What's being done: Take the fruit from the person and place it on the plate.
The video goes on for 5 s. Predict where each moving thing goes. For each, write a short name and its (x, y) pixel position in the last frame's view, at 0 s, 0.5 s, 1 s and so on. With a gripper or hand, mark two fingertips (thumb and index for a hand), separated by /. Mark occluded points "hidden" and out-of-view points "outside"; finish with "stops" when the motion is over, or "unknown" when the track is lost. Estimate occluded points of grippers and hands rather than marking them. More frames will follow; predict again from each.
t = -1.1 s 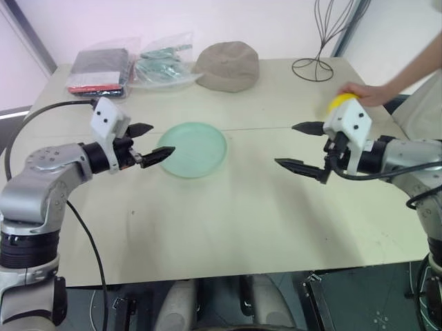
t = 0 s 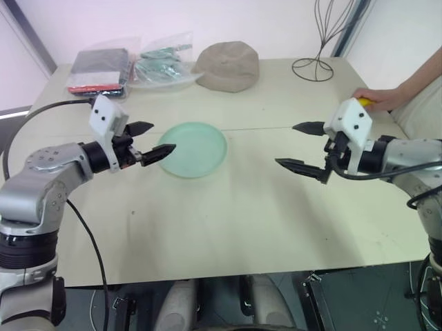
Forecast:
yellow banana: (354, 110) (300, 87) (232, 59) (204, 49) (204, 49) (207, 48) (205, 47) (199, 54) (184, 101) (188, 122) (191, 140)
left gripper: (154, 125)/(176, 146) (155, 121)/(177, 141) (156, 116)/(178, 137) (155, 115)/(179, 135) (147, 114)/(172, 133) (129, 110)/(155, 131) (114, 117)/(140, 136) (107, 120)/(135, 138) (102, 128)/(130, 146) (100, 127)/(128, 146) (98, 127)/(127, 147)
right gripper: (292, 128)/(275, 159) (289, 115)/(269, 147) (284, 101)/(262, 132) (258, 73)/(232, 95) (226, 64)/(200, 76) (214, 65)/(188, 77) (211, 66)/(188, 76) (201, 75)/(189, 81) (182, 116)/(171, 120) (185, 133)/(176, 138) (188, 146)/(178, 153)
human hand: (365, 108)/(351, 99) (308, 79)/(292, 69) (237, 43)/(219, 32) (210, 29)/(190, 17) (211, 27)/(190, 15) (216, 27)/(194, 14) (217, 25)/(197, 13) (251, 35)/(240, 26) (349, 107)/(345, 101) (343, 104)/(339, 98) (338, 101)/(334, 96)

